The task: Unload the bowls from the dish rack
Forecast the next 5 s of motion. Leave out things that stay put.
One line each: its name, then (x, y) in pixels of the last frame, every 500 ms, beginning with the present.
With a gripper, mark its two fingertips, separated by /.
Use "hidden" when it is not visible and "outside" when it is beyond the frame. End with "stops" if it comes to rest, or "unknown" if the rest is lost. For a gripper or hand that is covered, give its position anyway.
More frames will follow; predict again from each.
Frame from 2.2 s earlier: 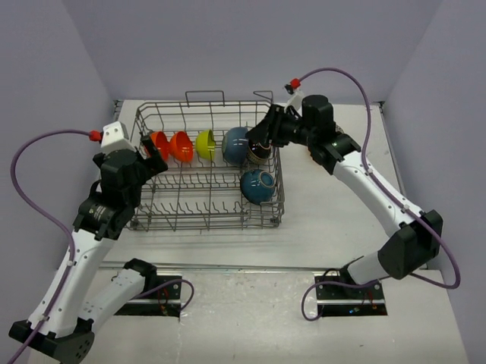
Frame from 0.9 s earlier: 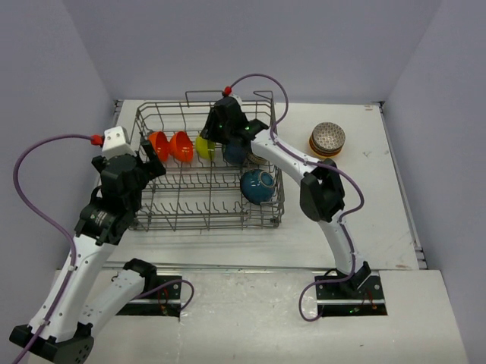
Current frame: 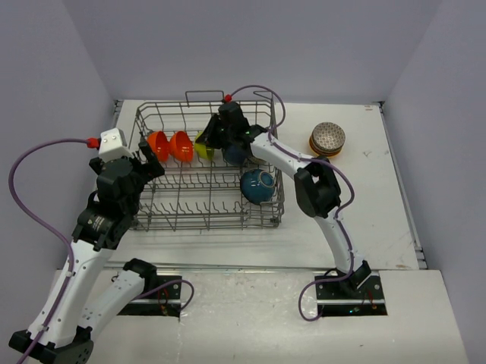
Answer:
wire dish rack: (204, 165) (204, 165) (204, 166) (205, 168) (206, 171) (206, 172) stops
lime green bowl: (204, 145) (204, 145) (204, 145) (203, 146) (203, 147) (202, 148) (201, 148) (200, 149) (193, 127) (203, 103) (303, 86)
orange bowl: (181, 146) (181, 146) (181, 147) (180, 149) (179, 153) (179, 154) (178, 156) stops
orange bowl: (157, 146) (157, 146) (157, 147) (156, 149) (155, 153) (154, 155) (153, 158) stops
robot's right gripper: (198, 142)/(200, 144) (198, 141)/(200, 142) (198, 140)/(200, 141) (199, 139)/(200, 140) (198, 139)/(200, 140) (199, 138)/(200, 139) (198, 137)/(199, 139) (198, 137)/(199, 138) (191, 122)/(191, 123) (189, 94)/(189, 95) (289, 70)/(290, 70)

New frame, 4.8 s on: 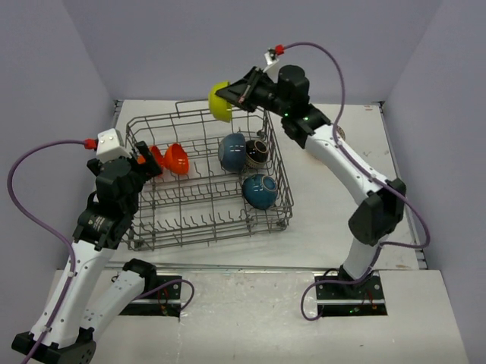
lime green bowl: (220, 102) (334, 106) (359, 166) (361, 184) (362, 184) (362, 184) hidden (362, 184) stops
robot's left gripper: (120, 165)/(151, 154) (119, 165)/(150, 153) (120, 165)/(151, 154) (121, 165)/(151, 154) (123, 165)/(153, 155) (142, 152)/(171, 146) (158, 151)/(174, 153) (163, 159)/(167, 159) (163, 157)/(164, 157) (163, 153)/(164, 153) (163, 149)/(164, 150)
robot's right gripper: (218, 91)/(218, 92) (339, 111)/(340, 111) (346, 162)/(347, 162) (346, 177)/(352, 179) (330, 138)/(348, 145) (277, 145)/(290, 146) (278, 160)/(291, 160) stops

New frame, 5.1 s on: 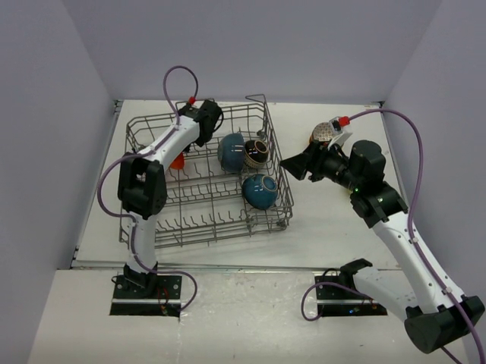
orange bowl: (173, 154) (179, 141) (197, 129) (227, 140) (231, 141) (315, 129) (368, 165) (362, 175) (361, 182) stops
robot's left gripper: (162, 146)/(163, 147) (160, 138)/(161, 138) (183, 125)/(184, 125) (215, 136)/(216, 136) (202, 132)/(227, 137) (130, 136)/(165, 133) (142, 171)/(173, 171) (140, 170)/(172, 171) (143, 170)/(174, 171) (146, 170)/(177, 171) (148, 170)/(179, 171)
robot's right gripper: (282, 162)/(294, 160) (282, 162)/(295, 160) (269, 144)/(283, 141) (232, 128)/(249, 125) (245, 136)/(246, 136) (354, 128)/(355, 129) (377, 176)/(378, 177) (371, 186)/(372, 187) (369, 183)/(376, 193) (371, 187)/(375, 192) (368, 192)/(369, 194)

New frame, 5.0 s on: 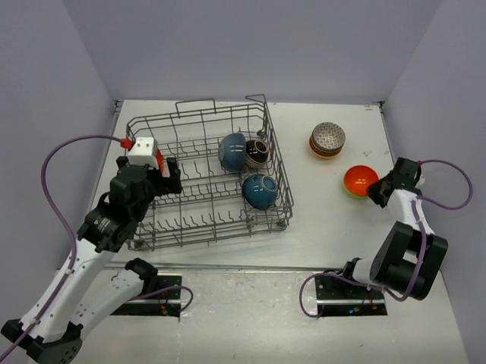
wire dish rack: (206, 176) (206, 176) (206, 176) (206, 176) (206, 176) (206, 176) (204, 170) (205, 166) stops
orange bowl: (151, 161) hidden hidden (151, 161) (151, 161) (151, 160) (154, 154) (156, 148) (155, 139) (153, 117) (171, 101)
robot's left gripper: (148, 170)/(179, 171) (148, 164)/(179, 159) (143, 146)/(171, 143) (134, 149)/(156, 151) (139, 153)/(147, 154) (141, 158)/(142, 158) (143, 150)/(143, 150) (149, 140)/(149, 140) (152, 133)/(152, 133) (141, 112)/(141, 112) (148, 98)/(148, 98)
robot's right gripper: (368, 192)/(369, 194) (378, 164)/(384, 171) (337, 154)/(346, 159) (324, 160)/(334, 163) (322, 162)/(332, 163) (320, 162)/(329, 164) (320, 163)/(329, 164) (320, 163)/(329, 164) (320, 162)/(329, 163) (320, 163)/(329, 163) (312, 167)/(321, 165)

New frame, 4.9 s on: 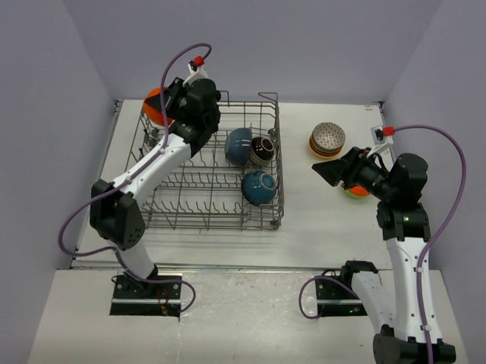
orange bowl: (159, 106) (201, 87) (227, 123) (238, 139) (237, 138) (238, 139) (244, 136) (269, 130) (339, 152) (368, 168) (366, 173)
robot's left gripper: (147, 100)/(148, 100) (174, 87)/(174, 87) (217, 127)/(218, 127) (221, 134)/(222, 134) (219, 132)/(220, 132) (220, 132)/(222, 133) (223, 129)/(231, 131) (212, 123)/(242, 127) (163, 155)/(196, 156) (159, 175)/(191, 178) (162, 180)/(193, 184)
robot's right gripper: (314, 165)/(324, 164) (285, 152)/(294, 147) (242, 126)/(259, 124) (254, 128)/(258, 128) (255, 131)/(255, 131) (255, 132)/(256, 132) (260, 131)/(260, 131) (278, 128)/(278, 128) (378, 167)/(378, 167) (382, 180)/(382, 180) (379, 185)/(379, 185)

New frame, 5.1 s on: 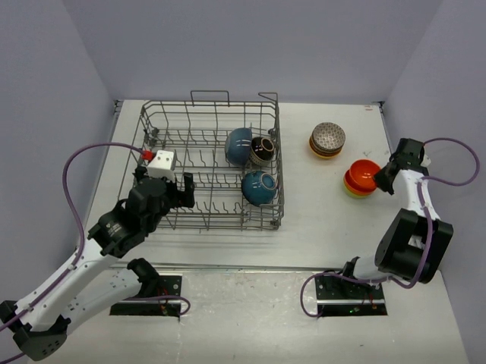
robot's left gripper: (163, 180)/(193, 184) (164, 180)/(194, 185) (164, 180)/(194, 185) (164, 179)/(194, 184) (149, 176)/(180, 176) stops
robot's right gripper: (378, 185)/(379, 185) (377, 187)/(377, 187) (373, 186)/(378, 191) (376, 166)/(387, 178) (295, 125)/(310, 129) (238, 115)/(255, 117) (240, 135)/(259, 137) (234, 143)/(250, 146) (231, 144)/(244, 148) (230, 138)/(238, 141) (232, 137)/(238, 139)

